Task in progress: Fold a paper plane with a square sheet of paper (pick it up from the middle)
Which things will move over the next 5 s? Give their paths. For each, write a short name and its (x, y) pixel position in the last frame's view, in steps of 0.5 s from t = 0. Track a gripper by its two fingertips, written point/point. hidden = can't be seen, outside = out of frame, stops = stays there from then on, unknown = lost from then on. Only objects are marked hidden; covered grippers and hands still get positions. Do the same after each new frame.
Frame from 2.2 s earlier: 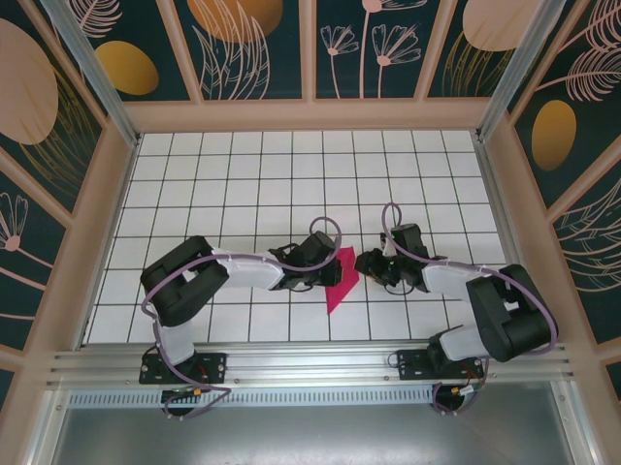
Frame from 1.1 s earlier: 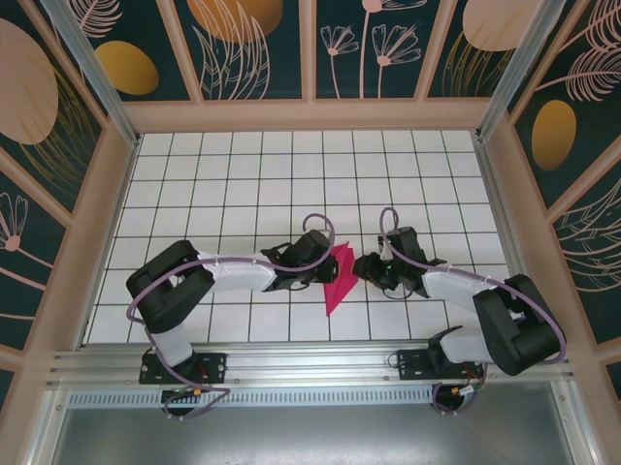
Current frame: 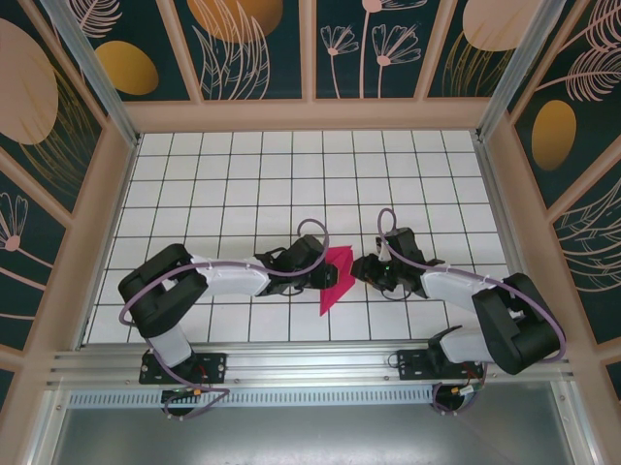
pink folded paper: (337, 276) (332, 275) (330, 274) (327, 274) (324, 273) (322, 273) (323, 273) (324, 273) (324, 273) (328, 266) (342, 240)
robot's left gripper: (324, 275)/(334, 276) (322, 279)/(329, 279) (324, 266)/(330, 267) (326, 270)/(327, 270) (318, 273)/(319, 273) (320, 272)/(320, 272) (321, 272)/(321, 272) (322, 273)/(322, 272) (322, 274)/(323, 274) (320, 275)/(322, 275) (287, 246)/(294, 243)
robot's right gripper: (351, 272)/(360, 277) (349, 272)/(357, 277) (348, 273)/(356, 277) (347, 274)/(355, 278) (344, 274)/(353, 279) (338, 274)/(346, 280) (335, 274)/(343, 280) (329, 269)/(337, 275) (330, 264)/(334, 268) (330, 263)/(331, 263) (354, 216)/(355, 217)

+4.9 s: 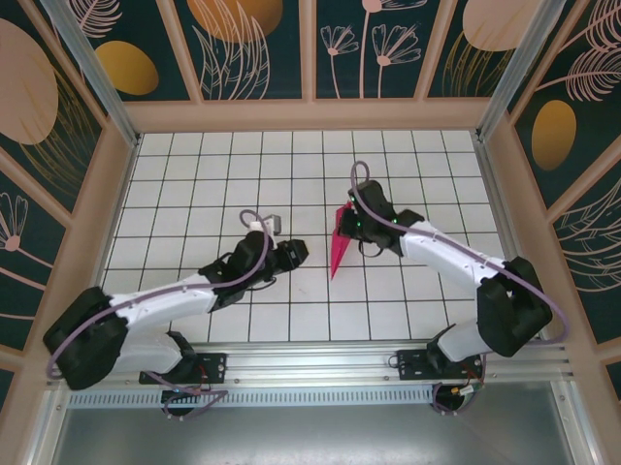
pink folded paper: (342, 235) (342, 257) (327, 262) (322, 263) (322, 263) (326, 263) (329, 264) stops
robot's left gripper: (300, 249)/(307, 247) (250, 252)/(257, 248) (242, 254)/(249, 250) (264, 262)/(271, 259) (288, 267)/(296, 264) (295, 266)/(305, 262) (304, 266)/(316, 260) (310, 267)/(321, 261) (309, 268)/(320, 261) (310, 269)/(320, 262) (319, 263)/(323, 260)
robot's right gripper: (344, 225)/(345, 225) (353, 246)/(354, 246) (301, 261)/(319, 252) (339, 253)/(341, 253) (334, 266)/(334, 266) (343, 269)/(343, 270) stops

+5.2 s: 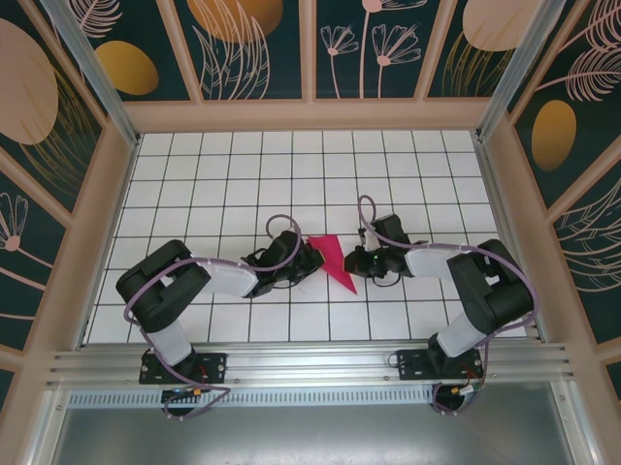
robot's left gripper: (322, 260)/(322, 259) (325, 257)/(325, 257) (327, 256)/(327, 256) (327, 256)/(327, 256) (328, 255)/(328, 255) (316, 255)/(326, 248) (305, 247)/(315, 240) (309, 250)/(317, 245) (316, 256)/(324, 251) (322, 255)/(331, 251) (323, 255)/(332, 251)
robot's right gripper: (344, 268)/(346, 268) (343, 270)/(350, 269) (338, 280)/(349, 273) (339, 281)/(349, 274) (343, 274)/(344, 273) (340, 272)/(340, 272) (333, 275)/(334, 274) (326, 278)/(327, 278) (329, 279)/(330, 279) (328, 278)/(329, 279) (329, 274)/(334, 276)

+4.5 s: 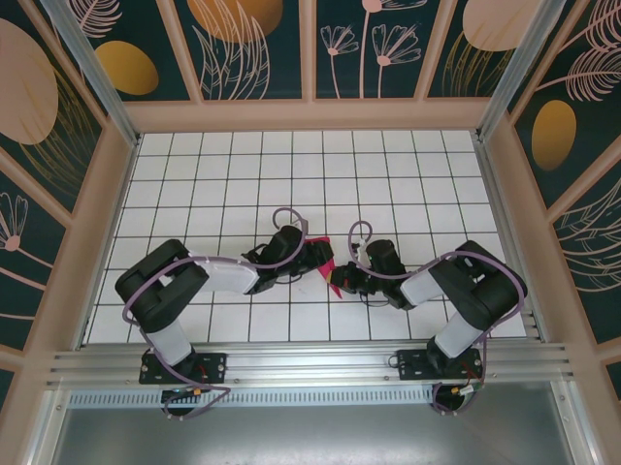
robot's right gripper: (328, 278)/(329, 279) (329, 274)/(334, 276) (331, 275)/(338, 277) (335, 275)/(338, 276) (336, 275)/(338, 276) (337, 266)/(338, 266) (334, 275)/(335, 275) (331, 271)/(333, 271) (333, 277)/(334, 277) (340, 276)/(341, 276) (342, 277)/(343, 277)

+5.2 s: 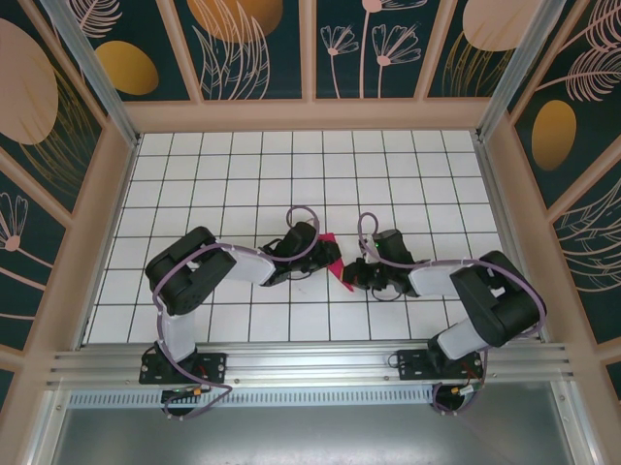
robot's right gripper: (342, 278)/(343, 278) (344, 286)/(345, 287) (342, 293)/(343, 293) (342, 296)/(344, 296) (341, 286)/(343, 286) (339, 295)/(341, 296) (342, 297)/(344, 298) (346, 301)/(348, 302) (338, 281)/(339, 282) stops

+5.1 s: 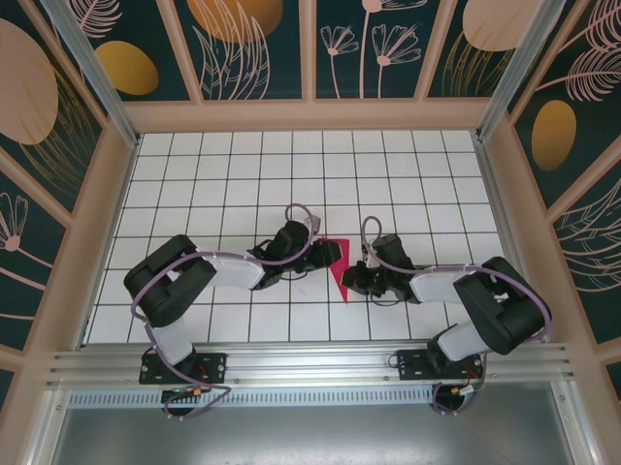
robot's left gripper: (334, 254)/(341, 252) (336, 260)/(342, 258) (332, 250)/(338, 249) (325, 243)/(331, 242) (311, 234)/(319, 232) (325, 241)/(330, 239) (317, 249)/(322, 248) (304, 236)/(310, 235) (313, 230)/(318, 229) (326, 255)/(330, 254) (326, 254)/(330, 253)
robot's right gripper: (342, 282)/(343, 283) (342, 283)/(343, 283) (341, 283)/(342, 283) (341, 283)/(341, 284) (340, 283)/(340, 283) (338, 283)/(338, 284) (337, 284)/(337, 284) (337, 284)/(337, 284) (336, 283)/(337, 284) (336, 283)/(337, 283) (327, 275)/(328, 275)

